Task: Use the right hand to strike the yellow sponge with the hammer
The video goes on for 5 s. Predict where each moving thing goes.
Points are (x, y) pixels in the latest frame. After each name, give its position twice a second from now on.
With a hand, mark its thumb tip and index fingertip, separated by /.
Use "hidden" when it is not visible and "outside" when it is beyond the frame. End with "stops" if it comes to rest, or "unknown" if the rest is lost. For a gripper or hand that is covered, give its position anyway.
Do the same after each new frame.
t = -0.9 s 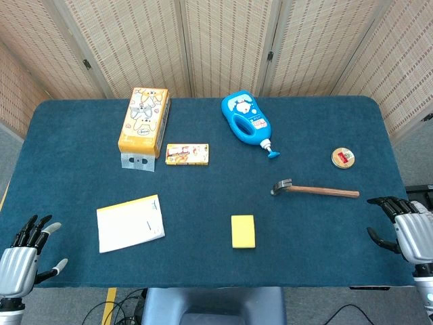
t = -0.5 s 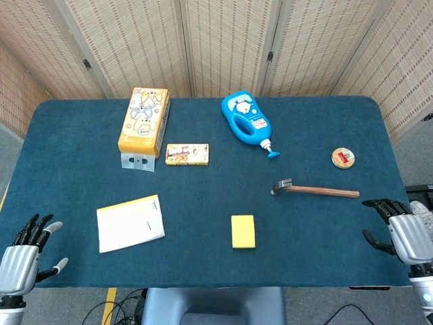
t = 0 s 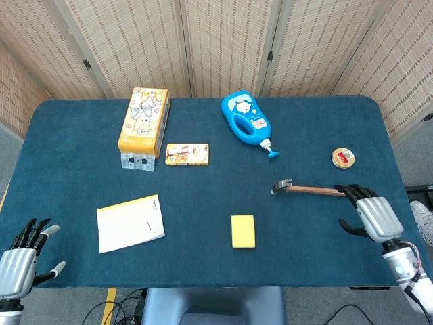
claw hammer with wooden handle: (313, 190) (313, 190) (313, 190) (313, 190) (313, 190) (314, 190) (318, 187) (320, 185) (316, 187) (294, 201) (286, 209)
left robot hand: (64, 263)/(58, 226) (55, 267)/(47, 231) (56, 265)/(48, 230) (55, 266)/(47, 231) (53, 268)/(45, 232) (52, 268)/(43, 233) (51, 269)/(42, 233) (50, 269)/(41, 234) (50, 269)/(40, 234) (47, 271)/(38, 235) (45, 273)/(35, 238)
right robot hand: (340, 220)/(334, 187) (307, 198)/(299, 170) (299, 197)/(292, 175) (296, 196)/(292, 180) (297, 195)/(293, 182) (298, 194)/(293, 182) (299, 191)/(295, 181) (298, 190)/(293, 180) (292, 193)/(286, 183) (271, 211)/(264, 202) (264, 220)/(256, 212)

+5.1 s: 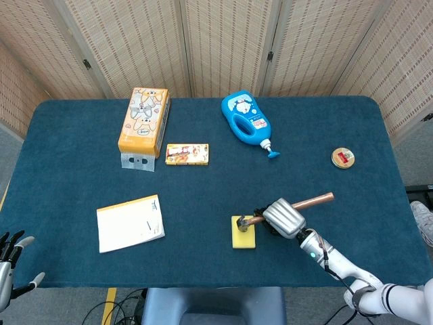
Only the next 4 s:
claw hammer with wooden handle: (285, 210) (287, 208) (288, 208) (292, 201) (288, 211) (286, 189) (263, 186) (262, 193) (262, 193)
left robot hand: (44, 274)/(34, 238) (45, 274)/(34, 238) (44, 273)/(33, 238) (45, 273)/(36, 237) (46, 274)/(37, 238) (45, 274)/(35, 238) (43, 274)/(33, 238) (47, 270)/(37, 234) (53, 265)/(44, 230)
right robot hand: (263, 221)/(255, 213) (264, 218)/(257, 209) (266, 218)/(258, 209) (269, 210)/(262, 202) (266, 221)/(258, 212) (263, 195)/(257, 186) (252, 198)/(239, 172) (286, 198)/(276, 167) (320, 206)/(311, 174)

